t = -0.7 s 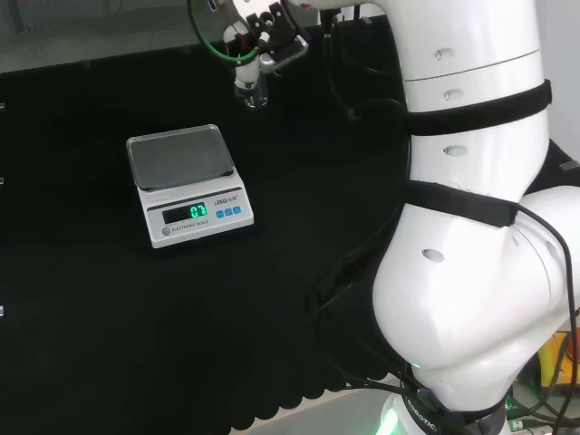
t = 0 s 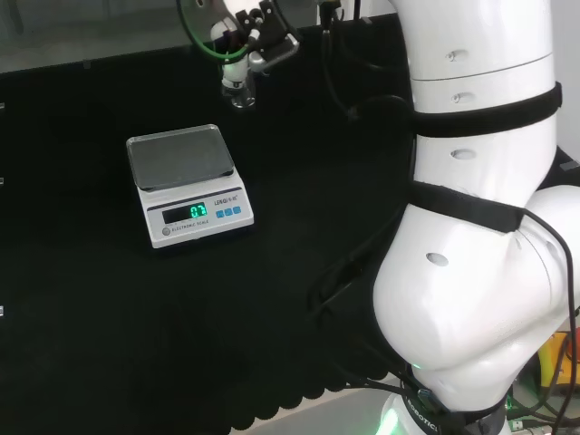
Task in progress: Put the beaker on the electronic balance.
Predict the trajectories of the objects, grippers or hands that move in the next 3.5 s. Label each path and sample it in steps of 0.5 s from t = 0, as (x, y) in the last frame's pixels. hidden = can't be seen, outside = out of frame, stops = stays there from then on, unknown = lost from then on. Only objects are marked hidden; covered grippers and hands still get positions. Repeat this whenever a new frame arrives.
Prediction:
clear glass beaker: (241, 87) (217, 96) (192, 106) (182, 122) (181, 137) (180, 147) stops
robot's hand: (232, 84) (202, 91) (180, 105) (172, 121) (165, 141) (174, 153) (158, 138) (151, 136)

